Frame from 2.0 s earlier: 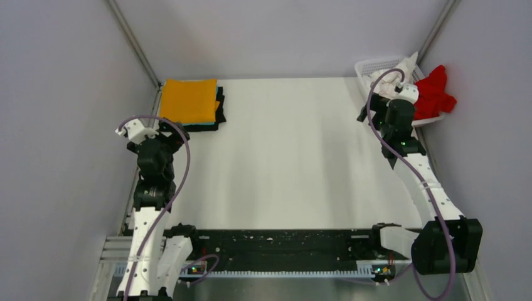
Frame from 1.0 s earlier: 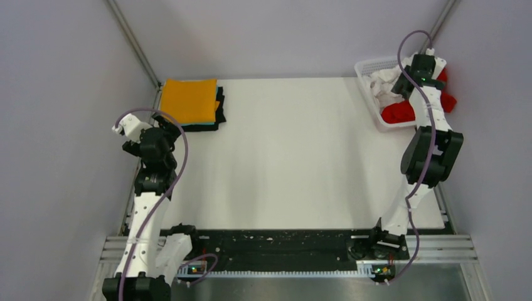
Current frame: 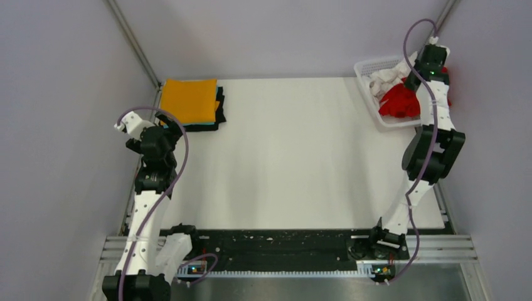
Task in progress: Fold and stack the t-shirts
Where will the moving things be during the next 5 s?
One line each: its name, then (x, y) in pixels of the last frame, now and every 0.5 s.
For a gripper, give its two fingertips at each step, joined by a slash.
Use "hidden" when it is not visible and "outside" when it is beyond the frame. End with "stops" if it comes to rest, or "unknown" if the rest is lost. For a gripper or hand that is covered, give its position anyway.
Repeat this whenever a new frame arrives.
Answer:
red t-shirt: (415, 95) (378, 50) (289, 98) (281, 150) (281, 149) (281, 149) (282, 148) (285, 144) (287, 144) (292, 142) (292, 130)
robot's left gripper: (153, 139)/(172, 121) (162, 137)/(180, 120) (170, 138)/(188, 122) (198, 151)/(216, 138) (212, 166)/(232, 156) (197, 176)/(214, 161) (204, 175)/(219, 159) (223, 174)/(238, 163) (231, 163)/(240, 158) (233, 155)/(233, 155) (188, 88)/(188, 88)
robot's right gripper: (411, 86)/(411, 86) (368, 14)/(369, 14) (311, 57)/(316, 55) (331, 119)/(355, 120) (277, 152)/(295, 140) (243, 200)/(251, 182) (258, 181)/(259, 181) (298, 146)/(298, 145) (321, 134)/(321, 134) (333, 129)/(334, 129) (391, 76)/(391, 76)

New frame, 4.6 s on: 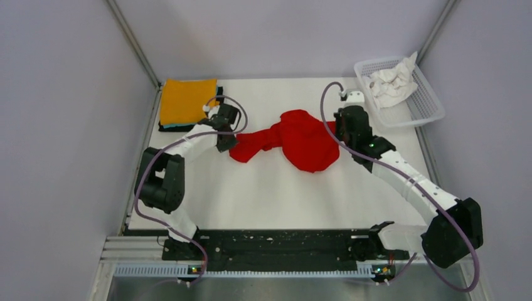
red t-shirt: (294, 141) (292, 127) (289, 118) (285, 140) (282, 156) (282, 155) (281, 153) (280, 147) stops
robot's left gripper: (229, 148)/(229, 148) (177, 82)/(177, 82) (114, 80)/(114, 80) (154, 52)/(154, 52) (195, 100)/(217, 92) (229, 136)/(252, 131) (237, 154)/(258, 151) (250, 120)/(269, 117) (245, 124)/(266, 122) (214, 176)/(235, 167) (228, 181)/(236, 177)
robot's right gripper: (340, 124)/(340, 124) (401, 69)/(402, 69) (467, 44)/(468, 44) (426, 63)/(427, 63) (355, 108)/(382, 110) (329, 121)/(353, 120) (319, 140)/(341, 141) (301, 161)/(321, 159) (303, 154)/(324, 153) (341, 175)/(364, 183) (347, 186)/(368, 197)

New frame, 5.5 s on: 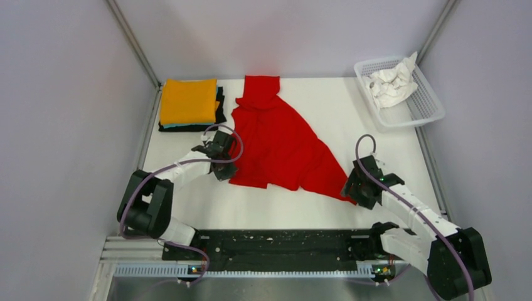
red t-shirt: (276, 147) (278, 145) (292, 127) (306, 126) (307, 144) (292, 161) (283, 173) stops
robot's left gripper: (232, 176)/(232, 176) (235, 159)/(235, 159) (213, 96)/(213, 96) (172, 66)/(172, 66) (151, 55)/(151, 55) (224, 80)/(226, 79) (220, 111)/(239, 103) (227, 141)/(246, 131) (234, 143)/(248, 134) (238, 139)/(246, 133) (238, 130)/(246, 124)
robot's right gripper: (344, 195)/(359, 203) (353, 175)/(353, 175) (383, 104)/(384, 104) (450, 67)/(451, 67) (480, 73)/(481, 73) (378, 101)/(378, 102) (343, 113)/(366, 120) (321, 151)/(343, 155) (324, 157)/(346, 161) stops

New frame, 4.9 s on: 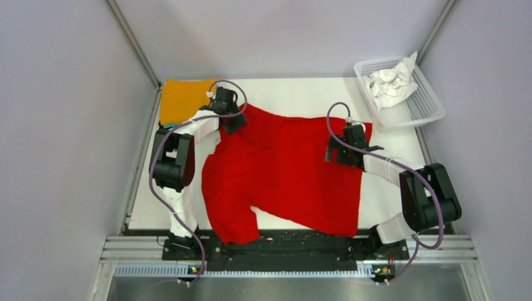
robot's left gripper: (238, 130)/(246, 125) (244, 132)/(244, 132) (248, 120)/(248, 120) (254, 114)/(254, 114) (253, 80)/(263, 68) (244, 85)/(260, 73) (242, 146)/(260, 137) (234, 159)/(253, 149) (232, 162)/(251, 153) (231, 164)/(250, 154) (227, 168)/(246, 159)
robot's right gripper: (327, 157)/(349, 161) (328, 157)/(350, 161) (329, 157)/(352, 160) (330, 156)/(352, 160) (330, 157)/(353, 160) (328, 154)/(351, 157) (286, 107)/(305, 97) (273, 106)/(287, 91) (265, 110)/(278, 95) (261, 107)/(275, 93) (273, 96)/(289, 84)

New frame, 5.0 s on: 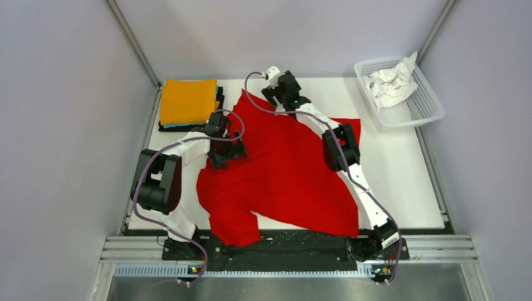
red t-shirt: (278, 169) (278, 169) (278, 169) (278, 169) (278, 168) (278, 168) (278, 168) (282, 164) (288, 155) (291, 149) (292, 149)
robot's left gripper: (227, 168)/(246, 158) (227, 168)/(246, 159) (226, 168)/(246, 159) (226, 168)/(245, 159) (224, 169)/(244, 159) (225, 164)/(244, 155) (231, 132)/(251, 124) (236, 128)/(255, 121) (244, 110)/(261, 102) (244, 102)/(260, 93) (238, 104)/(259, 97)
robot's right gripper: (273, 97)/(289, 84) (264, 103)/(278, 89) (254, 110)/(266, 93) (260, 107)/(270, 89) (284, 85)/(301, 75) (292, 88)/(312, 83) (312, 138)/(334, 139) (320, 143)/(342, 145) (328, 124)/(349, 126) (327, 117)/(348, 118) (332, 108)/(354, 112)

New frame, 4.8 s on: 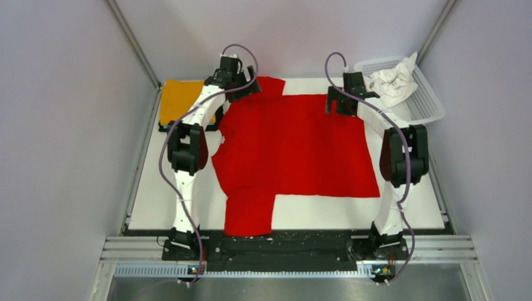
red t-shirt: (292, 149) (292, 149) (292, 149) (292, 149) (292, 149) (292, 148) (293, 146) (293, 145) (292, 142) (291, 137) (292, 131)
robot's left gripper: (242, 98)/(260, 91) (223, 166)/(246, 161) (222, 222)/(242, 218) (226, 229)/(235, 227) (231, 228)/(231, 228) (244, 213)/(244, 213) (245, 203)/(245, 203) (244, 192)/(244, 192) (243, 177)/(243, 177) (243, 152)/(243, 152) (237, 127)/(237, 127)
robot's right gripper: (329, 111)/(351, 113) (335, 116)/(357, 124) (336, 123)/(358, 131) (349, 135)/(371, 146) (361, 150)/(383, 165) (366, 179)/(383, 199) (363, 189)/(374, 202) (367, 186)/(370, 189) (367, 177)/(367, 177) (364, 156)/(364, 156) (361, 140)/(361, 140)

